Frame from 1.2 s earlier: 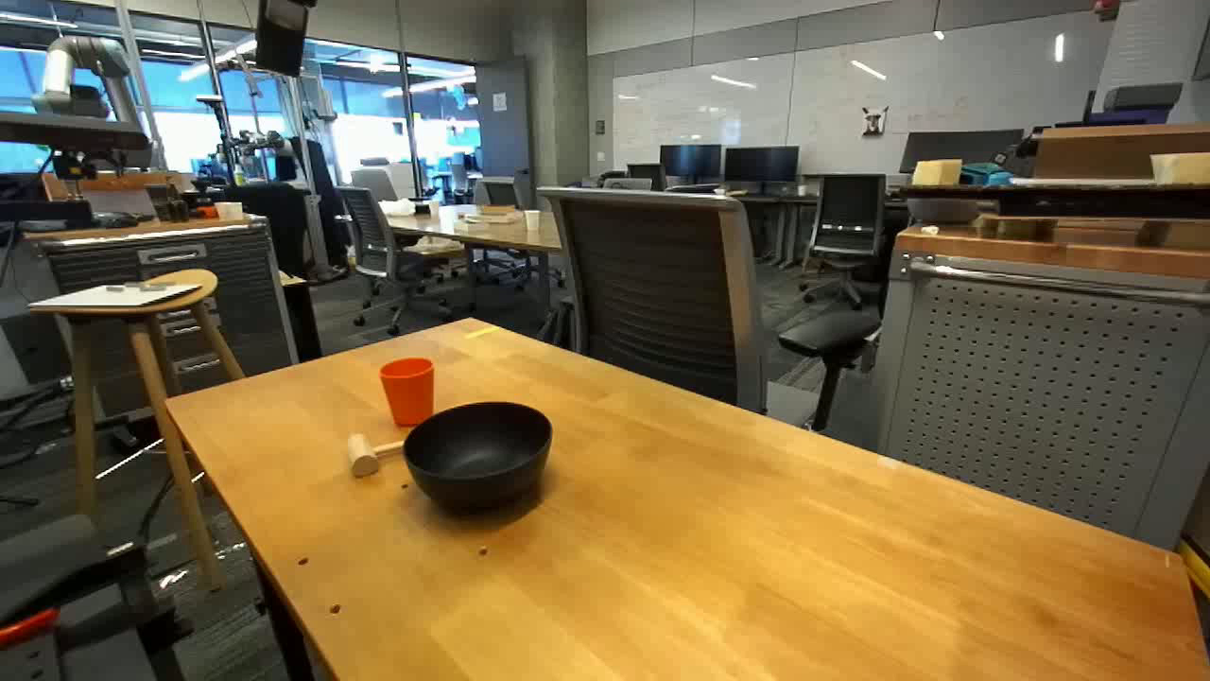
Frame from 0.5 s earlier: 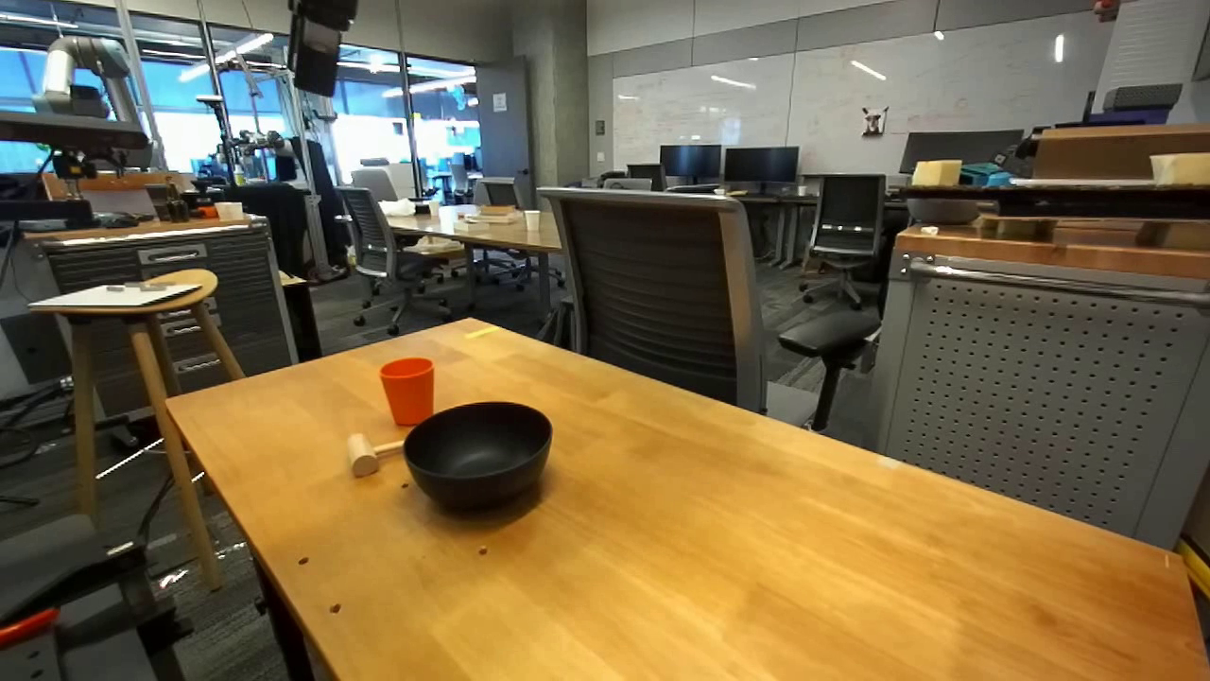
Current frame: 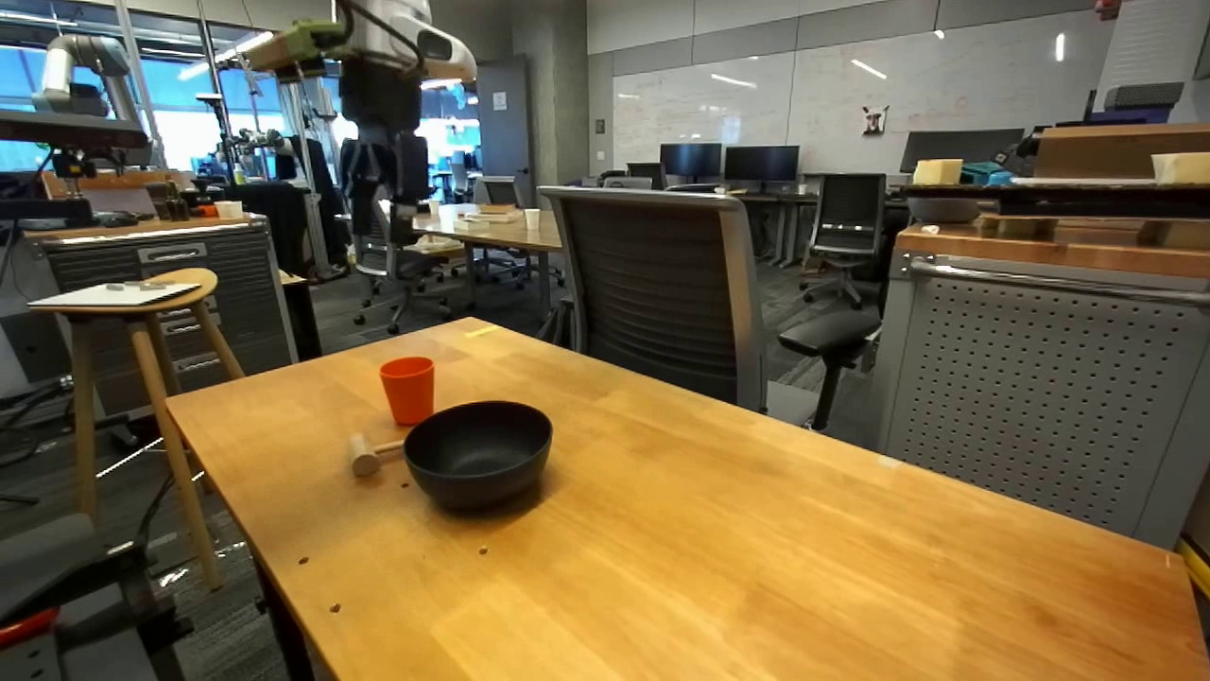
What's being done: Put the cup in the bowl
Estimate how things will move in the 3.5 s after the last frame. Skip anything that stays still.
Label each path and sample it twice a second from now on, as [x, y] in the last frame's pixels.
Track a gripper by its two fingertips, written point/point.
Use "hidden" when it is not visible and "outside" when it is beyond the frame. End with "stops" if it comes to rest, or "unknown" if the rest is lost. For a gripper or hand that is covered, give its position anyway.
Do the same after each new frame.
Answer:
orange plastic cup: [408, 392] [408, 392] [408, 392] [399, 393] [393, 394] [442, 368] [502, 339] [480, 407]
gripper: [402, 243]/[365, 237] [424, 333]/[385, 324] [436, 382]/[400, 368] [420, 407]/[394, 393] [408, 409]/[403, 406] [458, 363]/[456, 362] [522, 334]/[520, 334] [488, 415]/[487, 413]

